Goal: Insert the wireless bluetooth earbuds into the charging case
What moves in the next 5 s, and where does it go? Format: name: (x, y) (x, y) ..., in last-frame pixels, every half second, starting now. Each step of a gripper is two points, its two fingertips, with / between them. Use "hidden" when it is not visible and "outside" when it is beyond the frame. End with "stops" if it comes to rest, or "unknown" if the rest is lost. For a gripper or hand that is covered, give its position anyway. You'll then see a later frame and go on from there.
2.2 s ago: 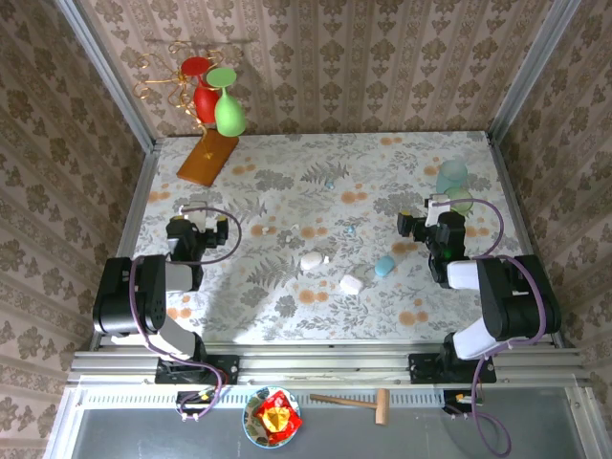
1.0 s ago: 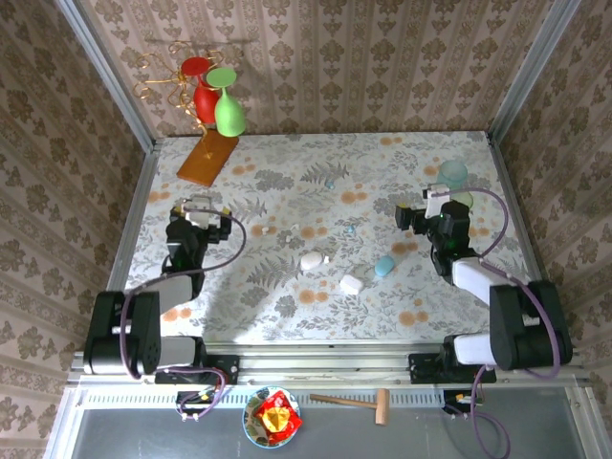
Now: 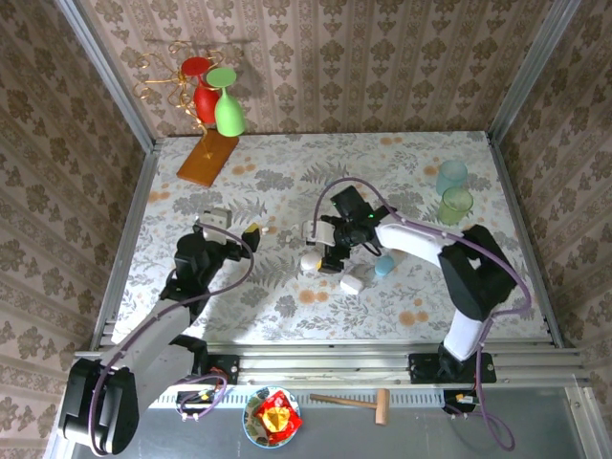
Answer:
white oval charging case: (311, 260) (311, 260) (311, 260) (317, 247) (324, 231) (321, 231) (321, 231) (321, 230) (320, 229) (316, 228) (314, 227)
robot's left gripper: (220, 216)/(253, 224) (219, 221)/(252, 229) (219, 220)/(252, 228) (237, 212)/(267, 228) (299, 222)/(310, 252) (313, 219)/(320, 244) (318, 225)/(323, 243) (320, 230)/(322, 241) (319, 227)/(321, 238) (315, 226)/(317, 237) (314, 225)/(316, 237)
robot's right gripper: (318, 265)/(318, 234) (315, 267)/(313, 247) (318, 265)/(316, 251) (324, 252)/(324, 240) (329, 239)/(331, 227) (326, 240)/(328, 228) (326, 240)/(328, 228) (327, 240)/(328, 228) (326, 249)/(329, 220) (322, 238)/(329, 207) (319, 235)/(328, 207)

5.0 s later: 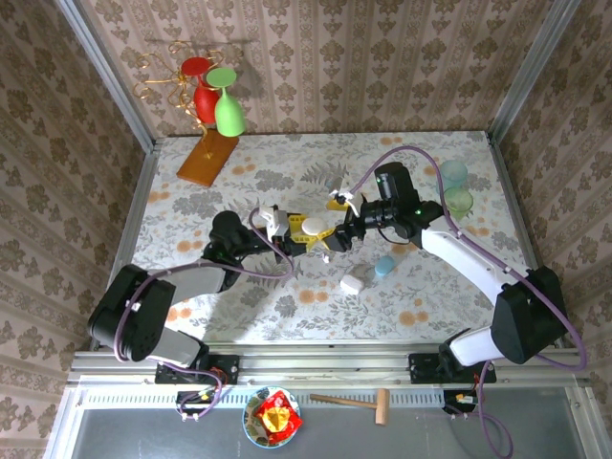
white oval charging case: (314, 227) (313, 229) (312, 229) (300, 222) (282, 212) stops
robot's left gripper: (314, 225)/(316, 237) (313, 231)/(315, 242) (311, 231)/(313, 242) (304, 223)/(307, 235) (280, 212)/(285, 223) stops
robot's right gripper: (319, 235)/(328, 207) (323, 222)/(337, 195) (324, 219)/(339, 194) (321, 224)/(334, 198) (321, 212)/(347, 209) (287, 224)/(305, 221) (274, 233)/(290, 229) (275, 240)/(289, 236) (280, 245)/(294, 242) (285, 244)/(298, 239) (293, 241)/(299, 239)

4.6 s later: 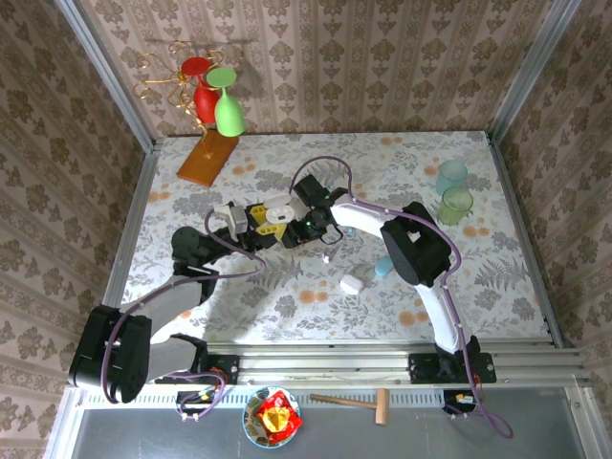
white earbud: hidden hidden hidden hidden hidden (350, 251) (349, 252) (350, 246) (352, 239) (346, 229) (337, 214)
robot's right gripper: (286, 243)/(298, 239) (294, 241)/(299, 239) (320, 232)/(324, 231) (356, 249)/(362, 249) (348, 248)/(360, 247) (347, 239)/(360, 238) (343, 243)/(353, 242) (347, 248)/(352, 248) (354, 243)/(357, 243) (345, 222)/(347, 224) (337, 207)/(337, 208)

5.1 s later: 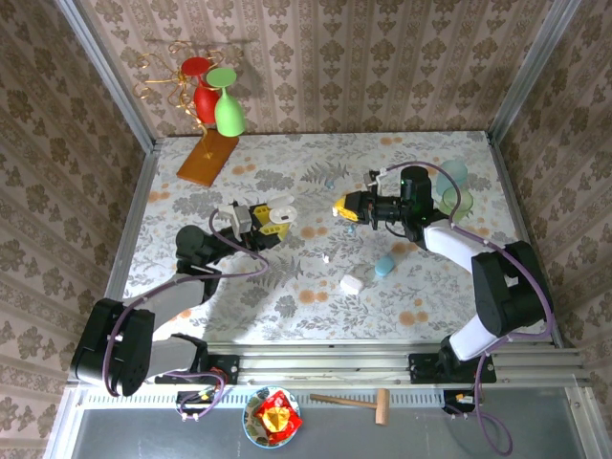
white oval charging case: (282, 211) (285, 210) (285, 210) (286, 209) (290, 203) (290, 197) stops
white earbud: (336, 211) (334, 208) (325, 208) (320, 207) (306, 205) (295, 203) stops
robot's left gripper: (283, 211)/(287, 223) (285, 211)/(289, 223) (285, 211)/(289, 223) (285, 211)/(290, 222) (289, 203)/(296, 214) (289, 197)/(298, 207) stops
robot's right gripper: (336, 206)/(336, 207) (335, 203)/(335, 203) (325, 203)/(325, 204) (323, 200)/(323, 201) (310, 199)/(310, 200) (297, 195)/(297, 195) (291, 203)/(291, 203) (291, 201)/(291, 201) stops

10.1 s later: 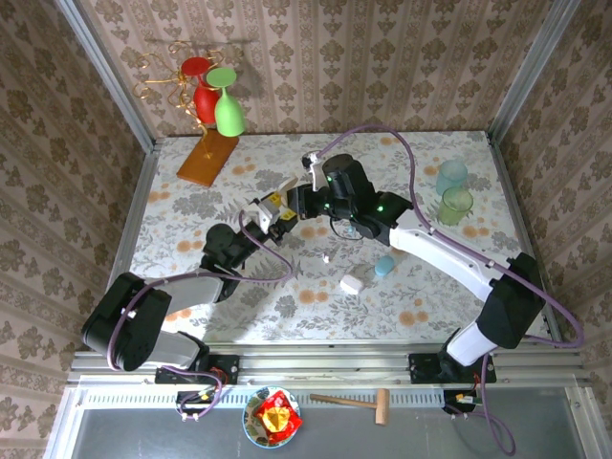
white oval charging case: (290, 193) (288, 192) (287, 191) (286, 190) (284, 189) (282, 189) (271, 188) (268, 188) (267, 189) (258, 187) (253, 188)
white earbud: hidden hidden hidden hidden hidden (286, 193) (277, 192) (274, 193) (272, 195) (263, 192) (258, 193)
robot's left gripper: (290, 195)/(299, 204) (287, 194)/(297, 202) (287, 193)/(296, 201) (284, 190)/(294, 198) (284, 190)/(293, 197) (283, 190)/(293, 198) (270, 189)/(279, 198) (267, 189)/(276, 198) (269, 193)/(278, 202) (257, 189)/(267, 197) (251, 190)/(262, 198)
robot's right gripper: (288, 195)/(291, 195) (286, 193)/(289, 192) (287, 188)/(290, 187) (284, 189)/(287, 189) (281, 192)/(287, 189) (285, 192)/(296, 187) (325, 192)/(337, 190) (319, 236)/(334, 235) (307, 242)/(321, 241) (272, 226)/(283, 225) (259, 225)/(271, 222)

